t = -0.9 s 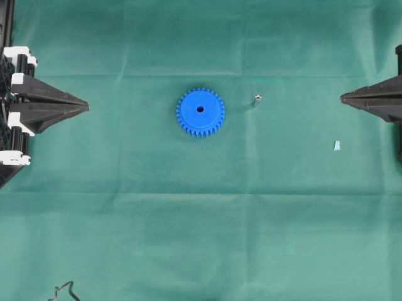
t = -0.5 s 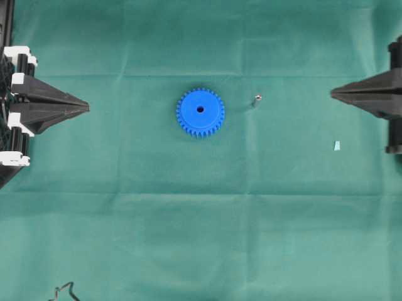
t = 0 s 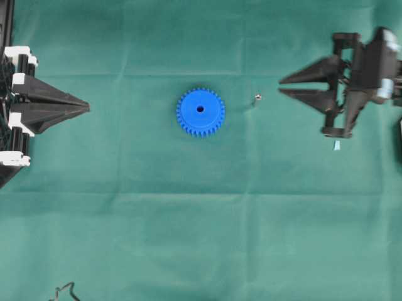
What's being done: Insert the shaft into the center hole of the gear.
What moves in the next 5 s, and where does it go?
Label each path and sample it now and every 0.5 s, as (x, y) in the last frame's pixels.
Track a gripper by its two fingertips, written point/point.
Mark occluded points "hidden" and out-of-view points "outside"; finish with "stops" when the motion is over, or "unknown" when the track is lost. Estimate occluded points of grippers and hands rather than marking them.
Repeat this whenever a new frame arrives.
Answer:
small metal shaft: (257, 100) (257, 100) (257, 100) (257, 100) (255, 97) (251, 93) (238, 94) (220, 99) (201, 104) (197, 102) (193, 101)
right gripper: (279, 82)/(278, 90) (261, 80)/(255, 110) (258, 82)/(254, 108) (254, 91)/(252, 104) (250, 90)/(250, 98) (247, 87)/(246, 95) (234, 89)/(233, 97) (215, 94)/(214, 102) (196, 99)/(195, 107) (192, 97)/(191, 105) (188, 95)/(187, 104)

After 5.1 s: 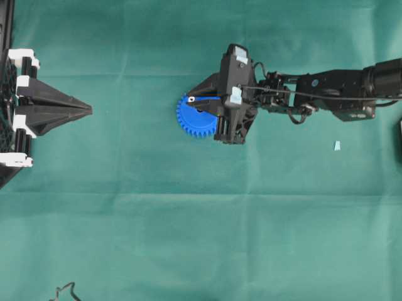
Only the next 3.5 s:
small metal shaft: (192, 101) (196, 101) (200, 104) (201, 106) (200, 107) stops
right gripper: (187, 95)/(186, 103) (191, 96)/(190, 104) (195, 100)/(194, 107) (195, 101)/(195, 108) (194, 102)/(194, 109) (192, 103)/(192, 111) (192, 103)/(192, 111) (192, 93)/(190, 122)

